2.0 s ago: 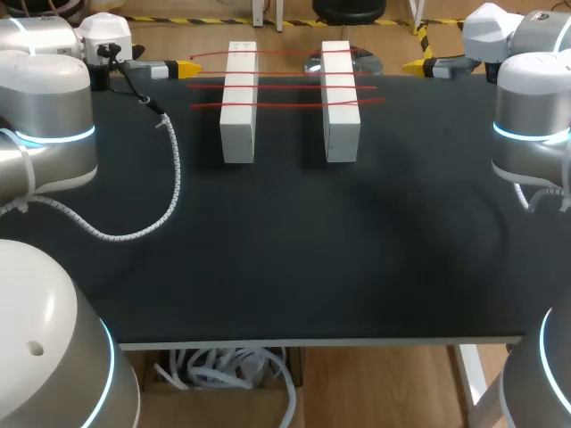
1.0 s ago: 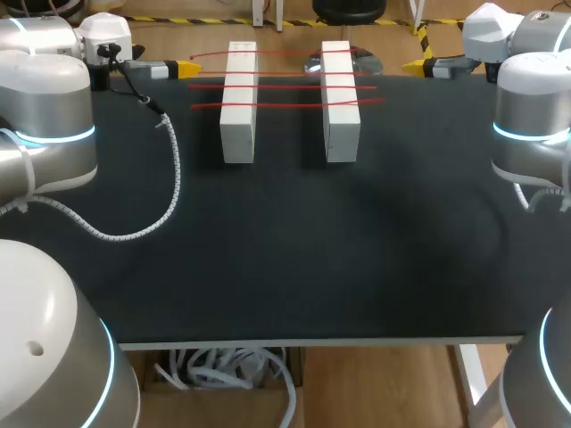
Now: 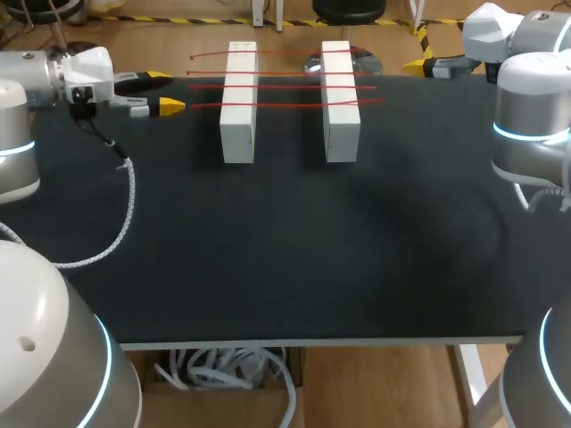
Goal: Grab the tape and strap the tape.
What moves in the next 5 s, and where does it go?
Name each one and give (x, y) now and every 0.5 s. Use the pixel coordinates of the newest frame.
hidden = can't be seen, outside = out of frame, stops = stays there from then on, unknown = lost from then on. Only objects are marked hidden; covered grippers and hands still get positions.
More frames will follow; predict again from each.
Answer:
robot's left gripper: (171, 90) (179, 91) (185, 91) (193, 95) (197, 99) stops

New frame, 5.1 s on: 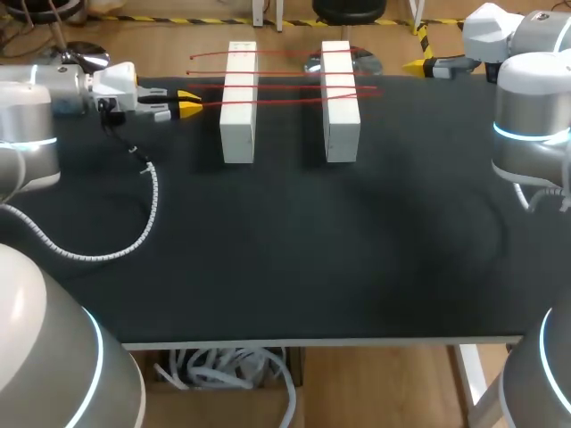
red zip tie: (286, 102) (286, 102) (287, 102) (287, 102) (288, 103) (291, 75) (297, 46) (303, 20) (304, 8) (299, 9) (299, 4)
robot's left gripper: (195, 102) (195, 103) (194, 105) (194, 105) (195, 102) (201, 58) (204, 13) outside outside (201, 4) outside

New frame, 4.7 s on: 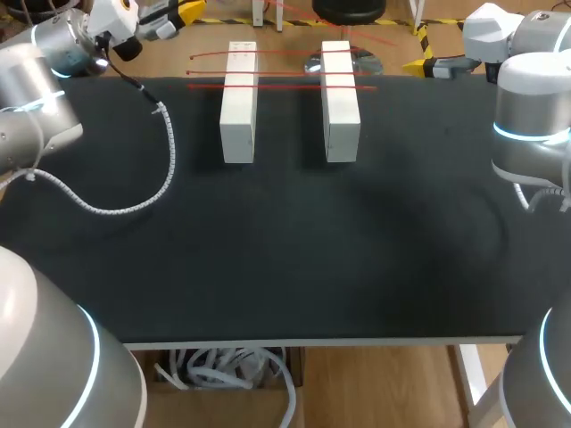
robot's left gripper: (198, 1) outside outside stops
robot's right gripper: (433, 46) (433, 46) (433, 46) (433, 46) (424, 38) (429, 50) (425, 49) (402, 40) (399, 39) (381, 34) (379, 42)

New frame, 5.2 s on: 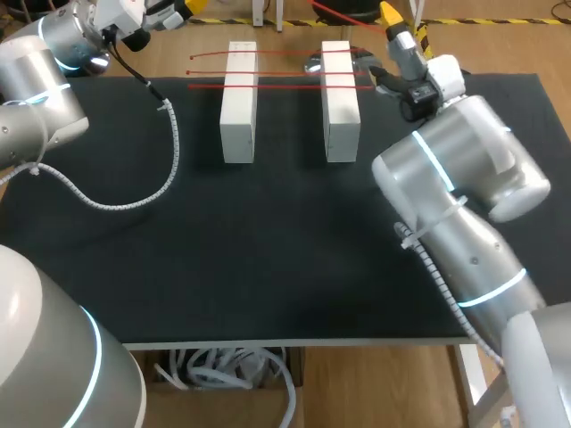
robot's right gripper: (377, 40) (387, 38) (382, 33) (386, 25) (387, 22) (384, 25) stops

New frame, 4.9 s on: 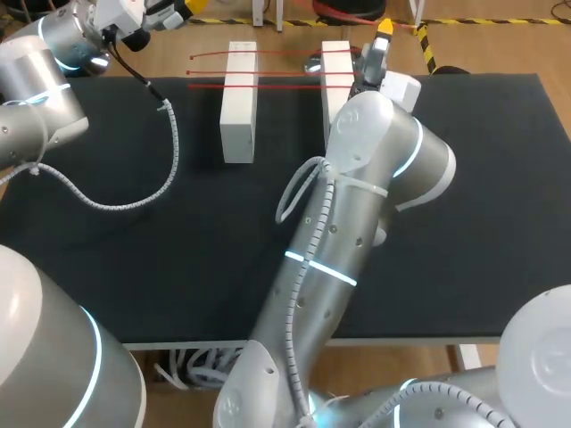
red zip tie: (304, 1) (304, 1) (304, 2) (304, 5) (303, 5) (303, 6) (304, 7) (305, 9) (305, 12) (306, 16) (307, 21)

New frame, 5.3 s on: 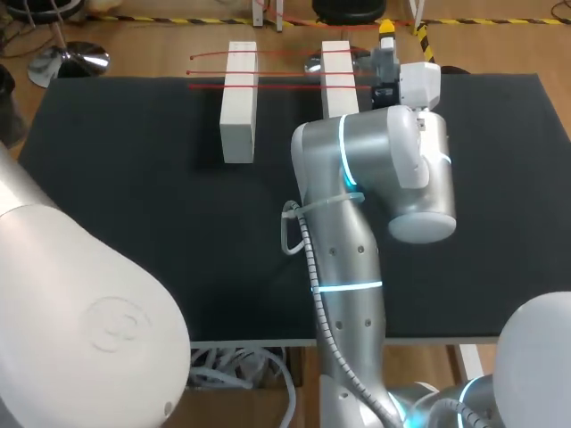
red zip tie: (307, 23) (307, 26) (308, 29) (308, 30) (308, 32) (308, 33) (308, 34) (308, 36) (308, 37) (307, 34) (305, 29)
robot's right gripper: (386, 28) (386, 28) (386, 28) (386, 28) (386, 28) (386, 28) (386, 28) (386, 28) (378, 36) (392, 8) outside

